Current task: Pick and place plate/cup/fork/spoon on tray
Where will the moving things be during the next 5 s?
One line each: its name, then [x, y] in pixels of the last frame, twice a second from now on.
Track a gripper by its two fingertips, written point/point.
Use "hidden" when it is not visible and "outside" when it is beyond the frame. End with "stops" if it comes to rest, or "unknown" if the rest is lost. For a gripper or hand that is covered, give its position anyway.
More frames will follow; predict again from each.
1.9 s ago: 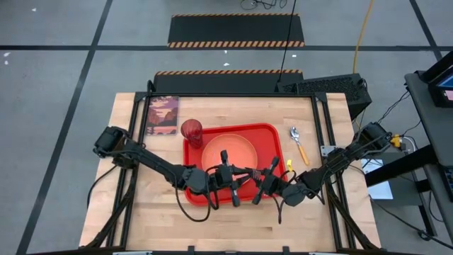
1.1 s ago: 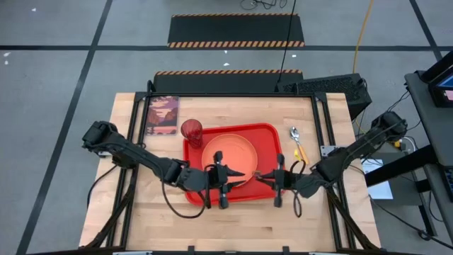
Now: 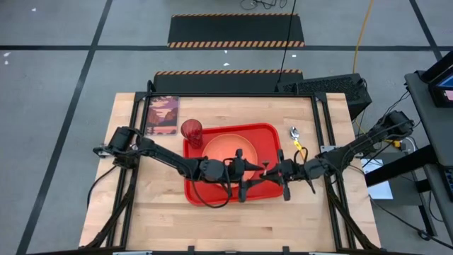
fork with orange handle: [264, 171] [264, 169] [264, 169] [258, 162] [254, 155] [253, 151] [254, 150] [253, 148] stops
robot's left gripper: [264, 169]/[265, 180] [265, 172]/[266, 178] [266, 171]/[267, 174] [263, 168]/[263, 168] [252, 154]/[252, 155] [254, 153]/[254, 154] [255, 155]/[255, 155] [254, 152]/[254, 152] [251, 146]/[251, 146] [250, 145]/[250, 145] [250, 146]/[253, 150]
robot's right gripper: [260, 176]/[260, 176] [259, 174]/[259, 174] [259, 174]/[259, 174] [259, 172]/[259, 168] [262, 160]/[266, 150] [260, 159]/[266, 150] [252, 159]/[258, 150] [255, 150]/[260, 144] [249, 141]/[253, 136] [249, 137]/[251, 135] [249, 138]/[249, 138]

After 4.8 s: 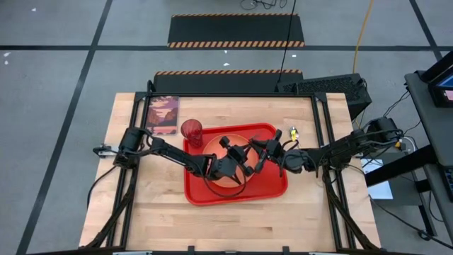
fork with orange handle: [252, 144] [254, 146] [260, 161] [265, 164] [265, 162] stops
robot's left gripper: [251, 146]/[252, 147] [245, 147]/[250, 156] [232, 157]/[236, 166] [232, 158]/[235, 167] [236, 152]/[239, 161] [236, 155]/[239, 164] [234, 162]/[236, 171] stops
robot's right gripper: [249, 138]/[249, 138] [252, 141]/[252, 141] [258, 154]/[258, 153] [261, 160]/[261, 160] [263, 154]/[263, 154] [258, 158]/[258, 158] [259, 154]/[260, 154] [260, 153]/[261, 153] [259, 153]/[261, 152] [270, 171]/[271, 170] [271, 173]/[273, 172]

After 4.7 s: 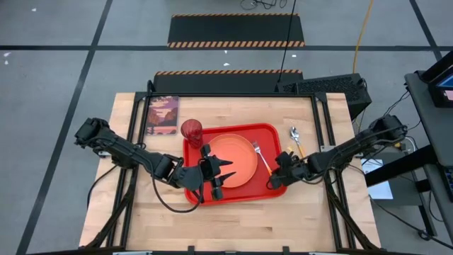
robot's left gripper: [233, 163]/[236, 172] [236, 158]/[239, 167] stops
robot's right gripper: [271, 172]/[273, 171] [271, 174]/[272, 173] [268, 176]/[269, 175] [268, 177]/[269, 176] [262, 179]/[263, 178] [263, 178]/[264, 177] [264, 179]/[265, 178] [262, 183]/[263, 182] [262, 184]/[263, 183] [263, 186]/[264, 185] [268, 184]/[269, 183]

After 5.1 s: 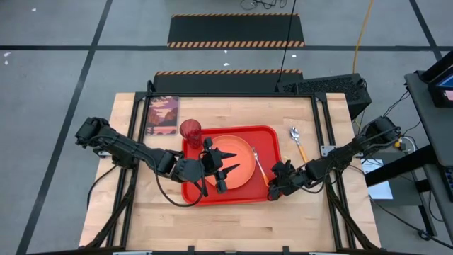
robot's right gripper: [268, 184]/[269, 182] [267, 183]/[268, 182] [265, 183]/[266, 182] [264, 183]/[265, 182] [264, 183]/[265, 182] [264, 183]/[265, 182] [266, 180]/[267, 178] [287, 163]/[288, 162] [299, 146]/[301, 145] [296, 142]/[302, 139] [296, 144]/[301, 141]

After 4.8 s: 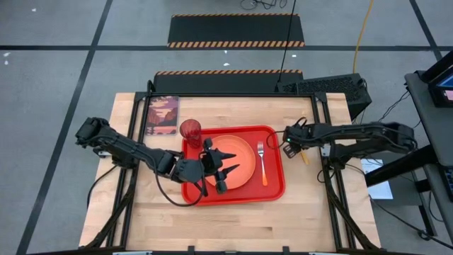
spoon with orange handle: [299, 145] [299, 145] [295, 148] [291, 151] [287, 154] [286, 155] [284, 155] [275, 154] [259, 164] [255, 176] [251, 177]
robot's left gripper: [236, 156]/[240, 165] [238, 160]/[240, 169] [237, 160]/[239, 169] [234, 169]/[236, 178] [232, 176]/[234, 185] [232, 175]/[234, 185] [234, 168]/[236, 178] [235, 164]/[237, 173] [238, 169]/[239, 179] [247, 172]/[248, 189] [253, 175]/[252, 188]
robot's right gripper: [295, 143]/[300, 140] [296, 146]/[298, 144] [289, 153]/[289, 152] [280, 156]/[280, 156] [284, 157]/[284, 156] [289, 159]/[292, 154] [288, 158]/[289, 157] [276, 159]/[277, 158] [259, 169]/[259, 167] [254, 181]/[254, 179] [249, 181]/[249, 179]

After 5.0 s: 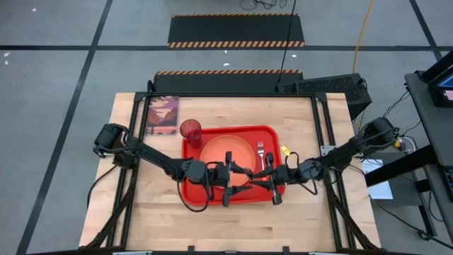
spoon with orange handle: [251, 177] [250, 170] [249, 168] [247, 161] [245, 154] [246, 156] [246, 165] [247, 174] [246, 170] [245, 159] [244, 151]
robot's left gripper: [253, 175]/[252, 188] [253, 169]/[254, 176] [253, 169]/[253, 170] [251, 158]/[252, 159] [248, 151]/[249, 152] [248, 154]/[249, 154] [249, 158]/[250, 161] [250, 171]/[250, 179] [251, 174]/[250, 175] [250, 159]/[250, 159] [245, 147]/[245, 147]
robot's right gripper: [249, 181]/[249, 179] [248, 172]/[248, 170] [248, 170]/[249, 165] [250, 162]/[254, 155] [252, 162]/[257, 155] [244, 161]/[248, 155] [244, 160]/[245, 159] [247, 179]/[247, 178] [245, 177]/[245, 175] [249, 165]/[251, 159] [246, 159]/[252, 152]

